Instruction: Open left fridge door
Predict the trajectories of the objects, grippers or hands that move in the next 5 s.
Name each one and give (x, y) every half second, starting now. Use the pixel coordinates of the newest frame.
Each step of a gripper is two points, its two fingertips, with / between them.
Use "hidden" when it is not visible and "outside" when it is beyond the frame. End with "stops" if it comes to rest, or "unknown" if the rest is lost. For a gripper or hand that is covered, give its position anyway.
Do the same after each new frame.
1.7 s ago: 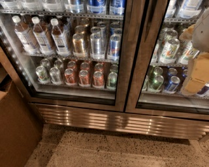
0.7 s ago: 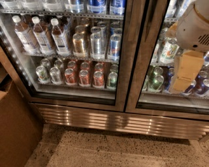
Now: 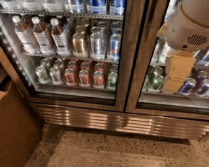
robot gripper: (157, 35)/(165, 92) (155, 43)/(161, 95) (152, 50)/(158, 98) (152, 50)/(159, 98) (154, 52)/(167, 97) (154, 52)/(175, 95) (150, 50)/(173, 93) (147, 47)/(171, 90) (144, 43)/(168, 87) (144, 41)/(166, 86) (148, 39)/(165, 86)

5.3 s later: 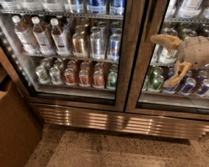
robot gripper: (151, 38)/(164, 86) (154, 31)/(167, 82) (157, 23)/(170, 79) (157, 23)/(169, 79) (158, 23)/(168, 80) (159, 24)/(167, 79) (156, 25)/(169, 76) (155, 27)/(168, 75) (154, 28)/(169, 74) (154, 29)/(169, 73) (153, 27)/(170, 72)

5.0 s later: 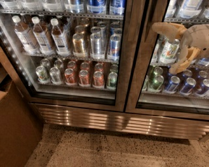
robot gripper: (153, 27)/(170, 72) (151, 26)/(168, 71) (146, 23)/(164, 68) (144, 23)/(162, 67) (145, 23)/(159, 67) (144, 22)/(156, 68) (140, 20)/(151, 67) (142, 20)/(151, 67) (146, 20)/(151, 68) (146, 19)/(150, 68) (144, 19)/(148, 68)

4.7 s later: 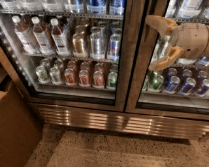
robot gripper: (146, 19)/(150, 68) (144, 19)/(148, 68) (142, 19)/(146, 68) (140, 19)/(144, 68) (140, 19)/(142, 68) (141, 19)/(140, 67) (142, 19)/(138, 67) (145, 18)/(137, 68) (144, 18)/(136, 69) (142, 20)/(135, 69) (139, 25)/(135, 71)

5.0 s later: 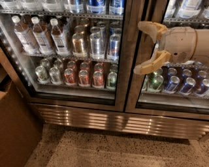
steel-framed glass fridge door: (71, 52) (71, 52) (71, 52) (74, 51) (83, 50) (89, 50) (89, 50) (90, 51) (90, 51) (91, 51) (98, 50)
robot gripper: (139, 25)/(135, 71) (139, 24)/(134, 67) (139, 23)/(134, 63) (141, 22)/(135, 60) (146, 22)/(136, 57) (149, 23)/(137, 52) (148, 24)/(140, 44) (146, 26)/(143, 36) (146, 27)/(144, 33) stops

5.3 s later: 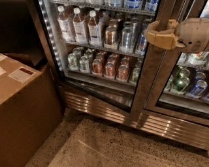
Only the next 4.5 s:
steel-framed glass fridge door: (104, 50) (103, 48) (101, 48) (100, 48) (100, 48) (100, 48) stops
robot gripper: (147, 28)/(145, 34) (144, 23)/(143, 34) (145, 23)/(143, 34) (144, 25)/(142, 34) (145, 26)/(144, 34) (146, 25)/(146, 33) (147, 25)/(147, 32) (147, 25)/(147, 32) (147, 25)/(146, 32) (153, 24)/(149, 45)

